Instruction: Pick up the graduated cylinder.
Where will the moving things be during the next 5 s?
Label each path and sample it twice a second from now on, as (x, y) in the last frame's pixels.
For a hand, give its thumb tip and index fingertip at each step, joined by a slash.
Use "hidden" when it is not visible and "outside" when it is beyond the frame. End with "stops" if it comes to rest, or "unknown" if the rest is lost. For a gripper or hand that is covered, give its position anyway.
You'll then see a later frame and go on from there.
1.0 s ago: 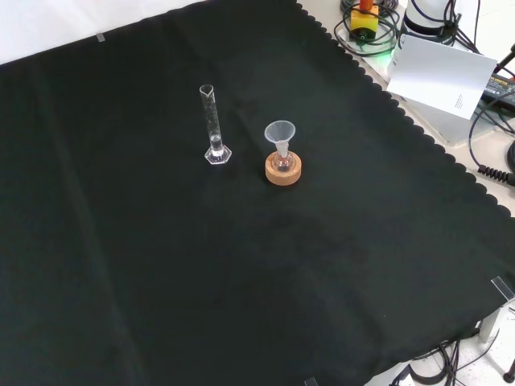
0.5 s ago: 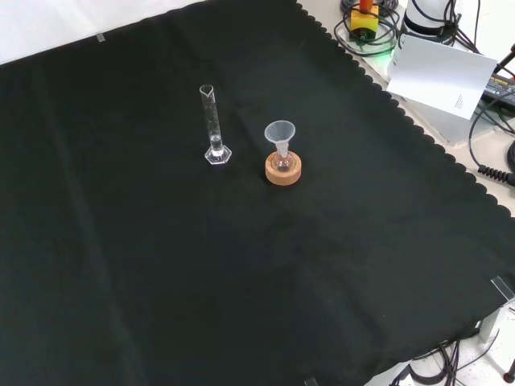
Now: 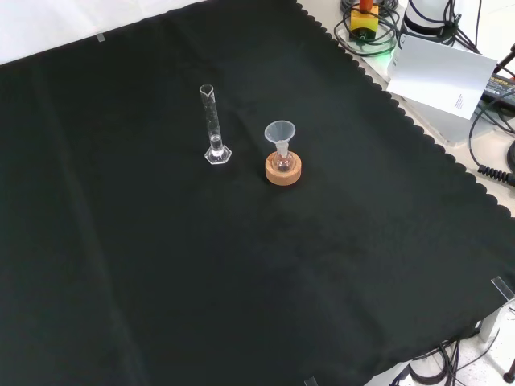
five-fingered robot hand: outside outside outside (198, 39)/(147, 31) (205, 50)/(155, 45) (212, 61)/(163, 59) (221, 74)/(171, 74) (228, 92)/(179, 92) (230, 110)/(183, 112) (232, 120)/(188, 125) (229, 125)/(188, 130)

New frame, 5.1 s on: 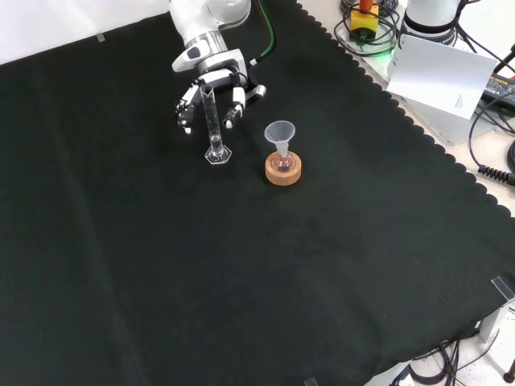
clear glass graduated cylinder: (213, 128) (213, 128) (213, 128) (213, 128) (213, 128) (213, 128) (214, 127) (214, 127) (213, 118) (212, 103) (223, 92)
five-fingered robot hand: (229, 125)/(188, 130) (225, 125)/(186, 129) (225, 125)/(186, 131) (224, 129)/(190, 136) (223, 133)/(193, 140) (222, 136)/(197, 142) (223, 135)/(200, 140) (223, 134)/(204, 138) (223, 125)/(204, 128) (223, 111)/(202, 112) (235, 101)/(214, 104)

